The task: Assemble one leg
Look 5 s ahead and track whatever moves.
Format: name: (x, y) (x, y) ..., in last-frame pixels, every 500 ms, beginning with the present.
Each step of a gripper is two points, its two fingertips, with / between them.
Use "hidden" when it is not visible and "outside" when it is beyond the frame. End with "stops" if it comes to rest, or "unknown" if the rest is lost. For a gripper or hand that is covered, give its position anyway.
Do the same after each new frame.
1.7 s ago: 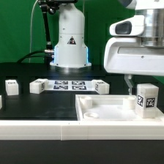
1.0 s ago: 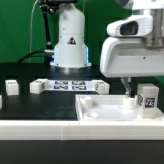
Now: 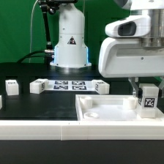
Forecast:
gripper: (142, 97)/(156, 97) (140, 97)/(155, 99) (143, 96)/(154, 100) (145, 96)/(153, 100) (137, 95)/(159, 102) (137, 95)/outside (134, 96)/outside (133, 98)/outside (138, 98)/(160, 97) (141, 97)/(156, 98) (141, 97)/(155, 99)

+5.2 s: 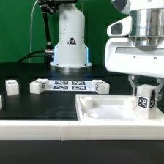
white table leg with marker tags: (146, 101) (146, 101) (147, 101) (147, 101) (147, 101) (147, 101) (147, 101) (146, 101) (144, 102) (143, 102) (139, 102)
white square tabletop: (116, 110) (116, 110) (116, 110) (116, 110) (116, 110) (116, 110) (116, 110) (115, 110) (114, 109) (113, 109) (111, 109)
gripper: (141, 96)/(154, 99) (144, 96)/(151, 99) (146, 96)/(150, 99) (139, 95)/(154, 102) (135, 96)/(163, 101) (136, 96)/outside (135, 97)/outside (135, 97)/outside (142, 98)/(156, 98) (137, 98)/(152, 99) (127, 97)/(141, 99)

